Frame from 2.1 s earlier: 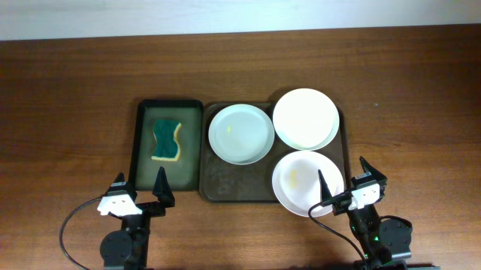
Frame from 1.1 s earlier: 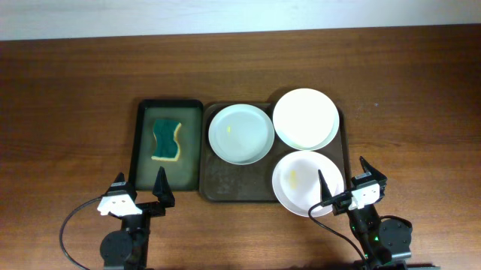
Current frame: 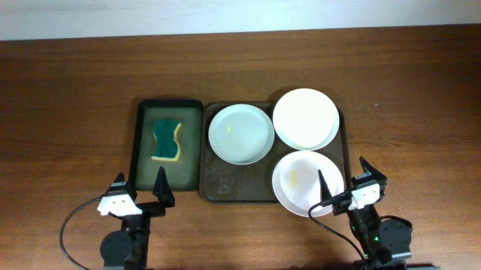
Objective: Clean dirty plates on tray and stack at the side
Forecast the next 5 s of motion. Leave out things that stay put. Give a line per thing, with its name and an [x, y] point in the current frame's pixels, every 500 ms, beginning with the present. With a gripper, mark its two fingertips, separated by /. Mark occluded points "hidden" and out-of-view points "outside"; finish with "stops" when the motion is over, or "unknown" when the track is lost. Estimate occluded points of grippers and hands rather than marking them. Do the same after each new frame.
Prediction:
robot's left gripper: [123, 174]/[160, 168] [123, 174]/[160, 168] [129, 170]/[166, 167] [98, 156]/[149, 155] [146, 137]/[166, 135] [151, 147]/[182, 141] [156, 144]/[173, 141] [156, 143]/[174, 140] [155, 143]/[173, 140] [142, 135]/[169, 129] [151, 138]/[176, 136]
robot's right gripper: [321, 170]/[359, 158] [321, 170]/[359, 158] [318, 170]/[354, 159] [333, 160]/[373, 151] [305, 137]/[320, 140] [277, 141]/[296, 144] [268, 140]/[278, 141] [268, 137]/[274, 138] [272, 139]/[273, 140] stops

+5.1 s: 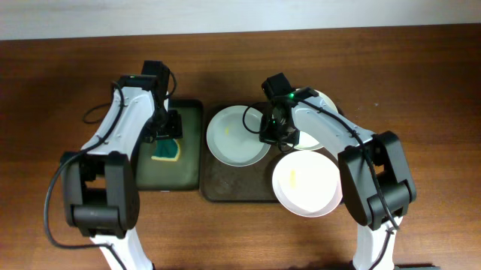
green and yellow sponge: [166, 140] [166, 140] [166, 141] [162, 140] [156, 113] [156, 96] stops
robot's left gripper: [152, 140]/[176, 138] [157, 144]/[176, 142] [157, 144]/[176, 142] [166, 147]/[166, 147] [145, 102]/[145, 102] [148, 91]/[148, 91] [153, 97]/[153, 97] [155, 99]/[155, 99] [153, 99]/[153, 99] [155, 97]/[155, 97] [146, 99]/[146, 99]

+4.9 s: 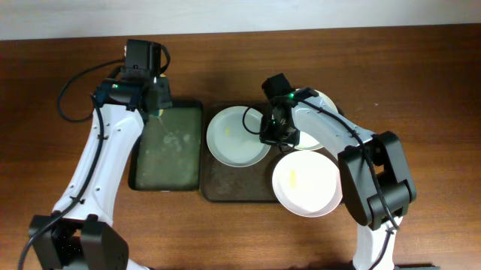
green and yellow sponge: [156, 97] [159, 103] [175, 104] [206, 97] [222, 104] [227, 112] [232, 119] [234, 124] [229, 127] stops
robot's left gripper: [147, 95]/[147, 95] [154, 104]/[154, 104] [150, 115]/[150, 115] [204, 96]/[204, 96] [224, 109]/[224, 109] [229, 111]/[229, 111] [228, 118]/[228, 118] [231, 124]/[231, 124] [231, 129]/[231, 129] [227, 133]/[227, 133] [229, 129]/[229, 129]

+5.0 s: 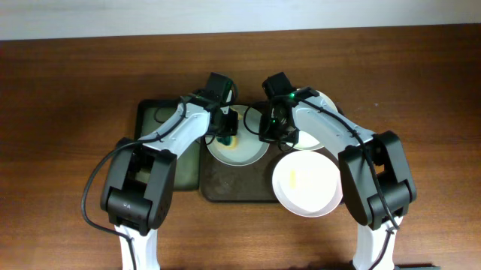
green and yellow sponge: [229, 128] [234, 119] [237, 112] [217, 94] [162, 116] [143, 132] [146, 130] [144, 131] stops
pale blue plate: [238, 135] [239, 133] [240, 131] [239, 131] [236, 131] [234, 128] [220, 122] [199, 116] [186, 94] [179, 81] [179, 80]
robot's left gripper: [229, 129]/[229, 129] [234, 119]/[234, 119] [237, 111]/[237, 111] [241, 93]/[241, 93] [132, 136]/[132, 136] [136, 130]/[136, 130] [139, 129]/[139, 129] [136, 131]/[136, 131] [133, 132]/[133, 132] stops
robot's right gripper: [269, 141]/[269, 141] [270, 140]/[270, 140] [270, 140]/[270, 140] [270, 140]/[271, 140] [267, 142]/[272, 143] [268, 142]/[268, 142] [263, 117]/[263, 117] [231, 111]/[232, 111] [201, 84]/[201, 84] [197, 65]/[197, 65] [193, 65]/[193, 65]

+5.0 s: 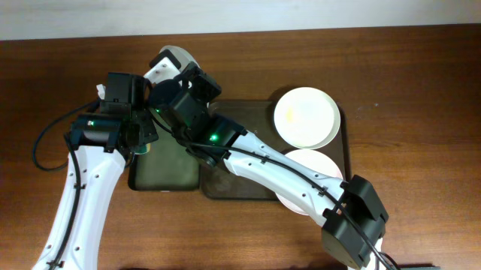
green and yellow sponge: [141, 133] [141, 133] [145, 127] [150, 120] [150, 120] [150, 121] [150, 121] [150, 121] [151, 119] [154, 113] [157, 112]
pale blue plate: [179, 80] [180, 88] [211, 84] [266, 78] [313, 95] [360, 112] [388, 122] [394, 124] stops
robot's left gripper: [133, 133]/[133, 133] [132, 133]/[132, 133] [135, 122]/[135, 122] [143, 119]/[143, 119] [143, 119]/[143, 119] [143, 120]/[143, 120] [142, 122]/[142, 122] [142, 121]/[142, 121] [142, 119]/[142, 119] [146, 115]/[146, 115] [151, 114]/[151, 114]
robot's right gripper: [193, 66]/[193, 66] [199, 69]/[199, 69] [221, 78]/[221, 78] [392, 79]/[392, 79] [425, 110]/[434, 119] [361, 111]/[361, 111] [350, 105]/[351, 105] [357, 116]/[357, 116] [345, 117]/[345, 117] [349, 108]/[357, 111] [335, 121]/[342, 122]

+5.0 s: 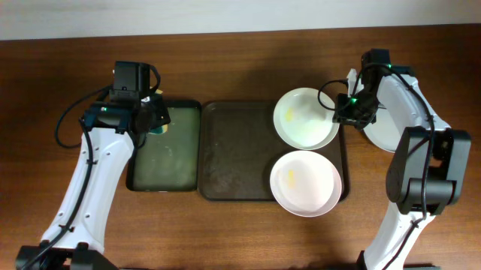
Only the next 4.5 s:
cream white plate: [306, 119] [306, 119] [285, 129] [263, 139] [247, 148] stops
pale pink plate: [306, 183] [306, 183] [306, 184] [306, 184] [307, 184] [307, 184] [308, 181] [318, 165] [327, 149] [328, 146]
robot's right gripper: [334, 121]/[342, 122] [334, 123]/[337, 124] [290, 134]/[290, 134] [290, 147]/[302, 146] [327, 169]/[341, 169] [336, 186]/[348, 186] [339, 187]/[343, 187] [341, 186]/[341, 186] [353, 148]/[372, 152] [316, 121]/[338, 126]

